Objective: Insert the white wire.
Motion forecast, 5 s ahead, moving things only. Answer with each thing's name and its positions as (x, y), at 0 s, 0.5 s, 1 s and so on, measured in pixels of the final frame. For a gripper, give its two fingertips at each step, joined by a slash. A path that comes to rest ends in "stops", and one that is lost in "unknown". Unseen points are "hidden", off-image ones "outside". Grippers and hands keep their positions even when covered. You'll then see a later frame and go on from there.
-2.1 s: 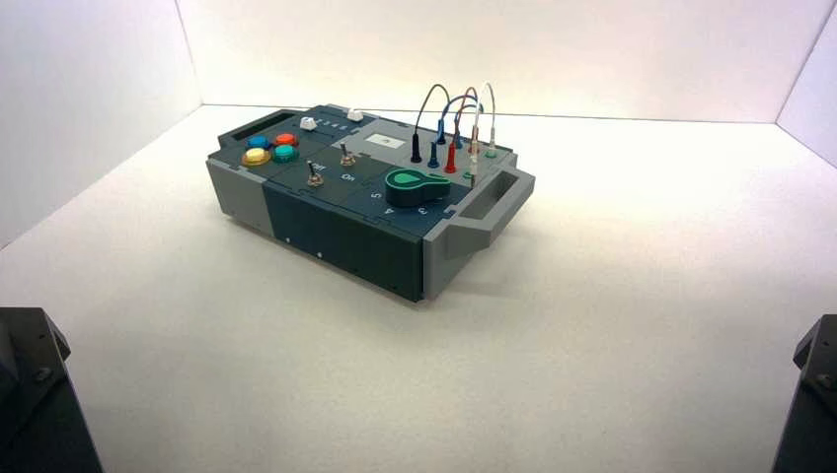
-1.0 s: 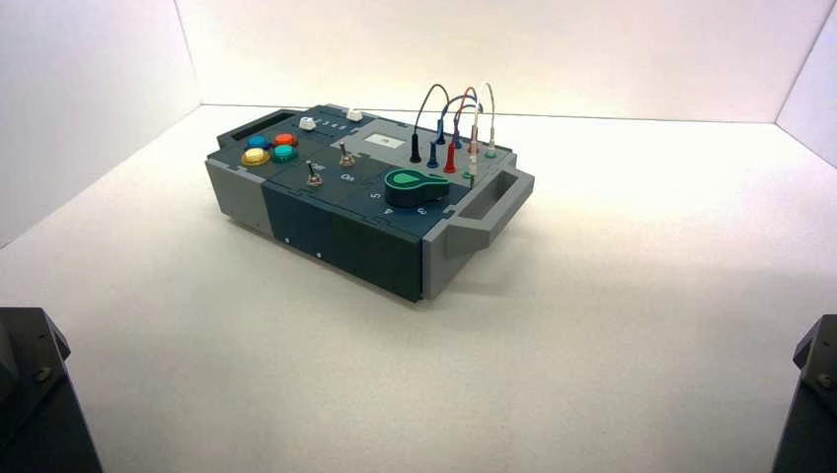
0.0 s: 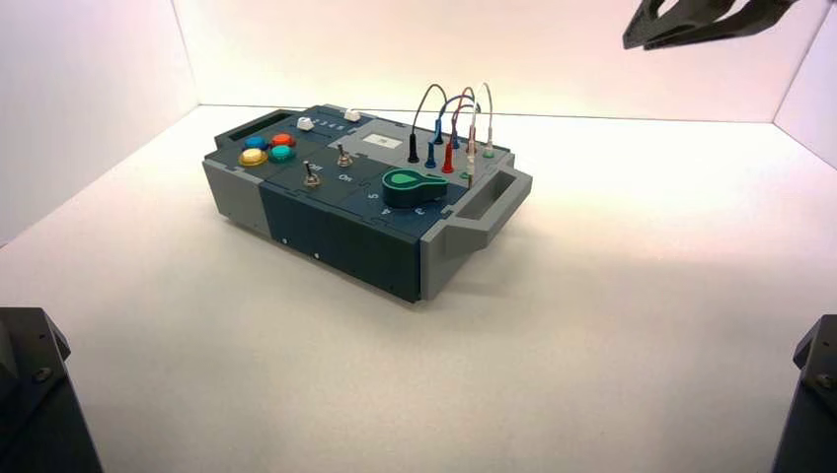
robot's right gripper: (646, 20)/(701, 31) (578, 98)/(638, 105) (517, 103)/(590, 107) (476, 108)/(554, 110) (461, 129)/(549, 129) (446, 130)/(534, 129) (440, 141)/(527, 138) (432, 148)/(516, 142) (430, 156)/(511, 149) (425, 154)/(504, 146) (422, 154)/(501, 146)

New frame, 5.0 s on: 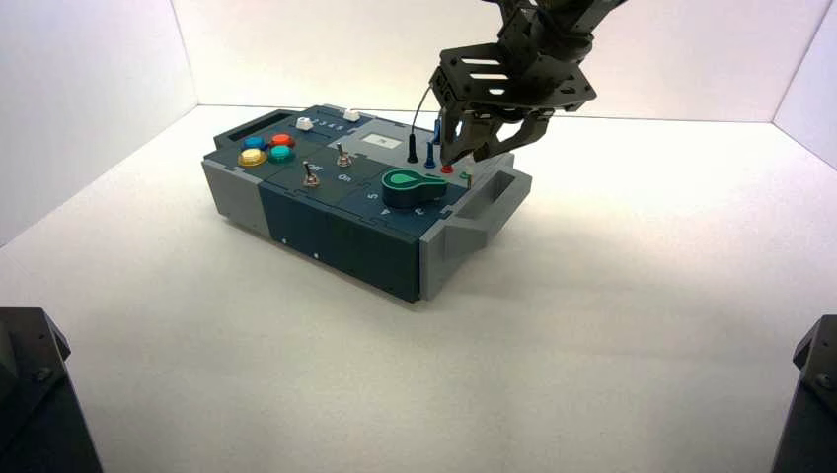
robot's right gripper: (422, 154)/(501, 146) (421, 155)/(496, 147) (421, 156)/(493, 148) (430, 160)/(498, 152) (461, 163)/(476, 162) (463, 160)/(478, 158) (458, 140)/(472, 138) (457, 139)/(471, 138) (457, 145)/(471, 143) stops

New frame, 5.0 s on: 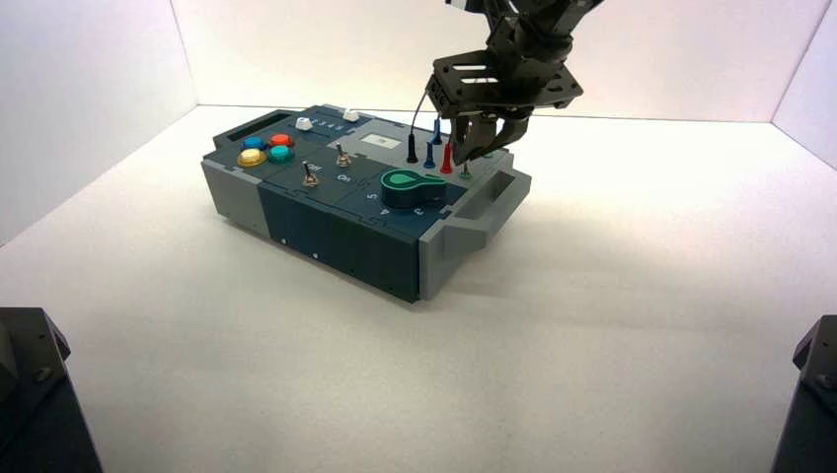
robot's right gripper: (457, 151)/(471, 149) (457, 152)/(471, 150) (460, 149)/(474, 147) (458, 148)/(473, 146) (458, 149)/(472, 147) (456, 151)/(470, 149) (455, 153)/(469, 151) (457, 159)/(471, 156) (459, 162)/(473, 159) (456, 161)/(470, 159) (452, 167)/(466, 164)

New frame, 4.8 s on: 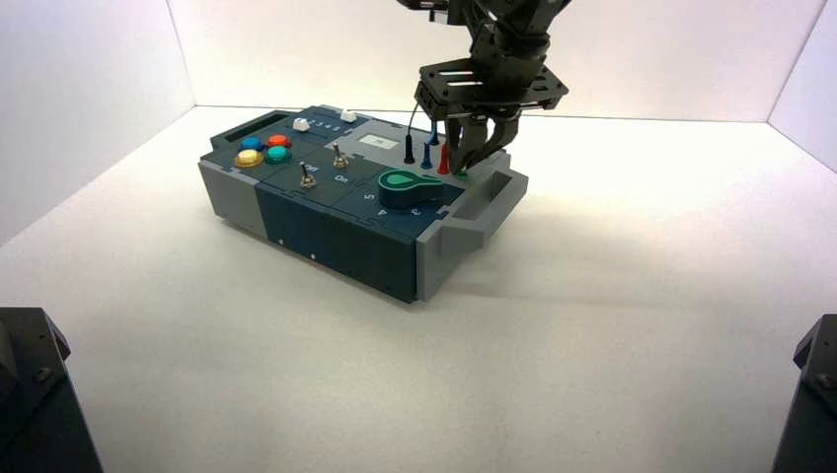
robot's right gripper: (453, 165)/(467, 162) (452, 169)/(466, 166) (439, 172)/(473, 166) (431, 172)/(479, 163) (433, 169)/(482, 159) (437, 165)/(486, 155) (444, 159)/(493, 150) (447, 157)/(492, 149) (447, 155)/(490, 147) (456, 154)/(474, 150) (456, 161)/(468, 158)

